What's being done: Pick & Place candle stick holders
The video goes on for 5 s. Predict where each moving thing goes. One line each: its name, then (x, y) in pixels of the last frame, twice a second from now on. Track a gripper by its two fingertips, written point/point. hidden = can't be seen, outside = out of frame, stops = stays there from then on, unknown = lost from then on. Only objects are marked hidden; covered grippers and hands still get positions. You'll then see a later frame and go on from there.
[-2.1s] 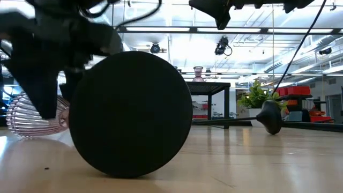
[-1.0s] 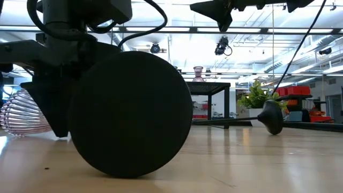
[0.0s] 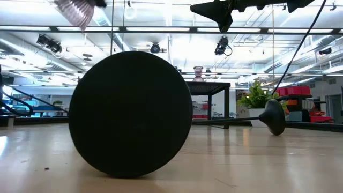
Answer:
pink ribbed glass candle holder: (72, 5) (78, 1) (91, 15) (111, 41) (127, 51) (141, 61) hidden hidden hidden hidden hidden
robot's left gripper: (106, 3)/outside outside (105, 9)/(106, 5) (122, 35)/(123, 32) (137, 47)/(138, 44) (148, 59)/(150, 57) (154, 67)/(156, 65) (151, 69)/(153, 67) (153, 72)/(156, 70) (152, 73)/(156, 71) (153, 70)/(157, 68)

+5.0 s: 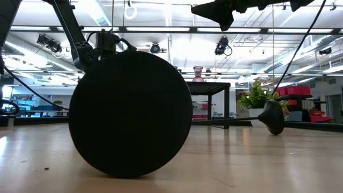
black metal candlestick: (227, 120) (227, 120) (227, 120) (227, 120) (227, 120) (227, 120) (227, 120) (227, 120) (228, 119) (224, 85) (207, 59)
robot's left gripper: (153, 70)/(157, 68) (152, 70)/(156, 67) (151, 71)/(158, 65) (151, 57)/(157, 50) (142, 42)/(142, 30) (128, 26)/(110, 2) (121, 16)/outside (117, 10)/outside (119, 12)/outside stops
robot's right gripper: outside/(192, 10) outside/(192, 14) outside/(192, 14) outside/(193, 16) (204, 27)/(203, 45) (207, 80)/(210, 86) (221, 106)/(222, 107) (207, 128)/(207, 125) (212, 133)/(212, 133) (204, 96)/(204, 96) (175, 30)/(175, 30)

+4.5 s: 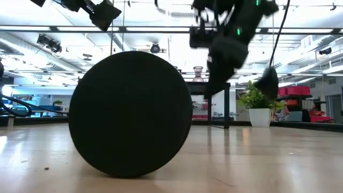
black metal candlestick: (225, 87) (208, 61) (191, 35) (187, 20) (195, 22) (189, 31) (181, 44) (179, 50) stops
robot's left gripper: (119, 12)/outside (120, 11)/outside (120, 11)/outside (119, 12)/outside (122, 6)/outside stops
robot's right gripper: (205, 101)/(205, 101) (177, 34)/(177, 34) (162, 9)/(163, 9) (170, 13)/(171, 13) (192, 9)/(192, 9) (180, 22)/(180, 22) (175, 37)/(175, 37) (168, 43)/(168, 43) (166, 47)/(167, 48) (167, 44)/(168, 46) (166, 32)/(169, 41)

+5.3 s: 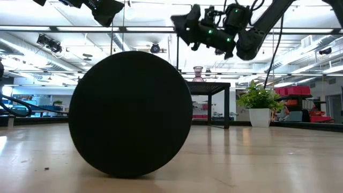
black metal candlestick: hidden hidden hidden hidden hidden hidden hidden (83, 114) (98, 82) (112, 47) (121, 41)
black metal candlestick: (131, 114) (131, 114) (131, 114) (131, 114) (131, 114) (131, 114) (130, 114) (119, 114) (111, 114) stops
robot's left gripper: (122, 5)/outside (122, 5)/outside (122, 6)/outside (118, 60)/(119, 30) (119, 115)/(135, 94) (123, 129)/(144, 111) (126, 132)/(138, 123) (130, 129)/(131, 129) (151, 89)/(151, 88) (149, 19)/(150, 19) (128, 16)/(128, 15)
robot's right gripper: (170, 18)/(173, 29) outside outside outside outside outside outside outside outside outside outside

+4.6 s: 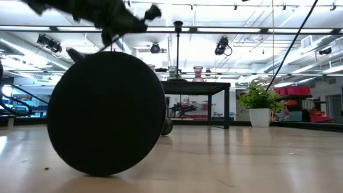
black metal candlestick: (114, 40) (123, 42) (131, 43) (140, 45) (144, 48) (149, 52) (153, 54) stops
robot's left gripper: (146, 28)/(146, 27) (123, 12)/(123, 12) (133, 19)/(133, 19) (150, 25)/(150, 24) (158, 35)/(158, 35) (161, 37)/(161, 37) (160, 38)/(161, 37) (161, 41)/(161, 40) (160, 43)/(162, 37) (159, 37)/(160, 29) (157, 31)/(158, 23)

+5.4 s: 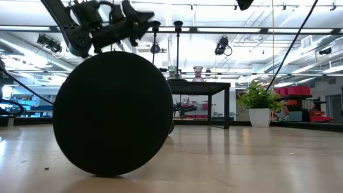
black metal candlestick: (113, 114) (113, 114) (113, 114) (113, 114) (113, 114) (113, 114) (122, 114) (143, 115) (168, 115) (169, 115) (154, 115)
robot's left gripper: (152, 20)/(153, 12) outside outside (128, 51)/(132, 29) (112, 83)/(122, 59) (133, 110)/(145, 85) (154, 118)/(167, 94) (155, 141)/(171, 117) (167, 136)/(179, 120) (162, 138)/(175, 121) (155, 138)/(160, 132)

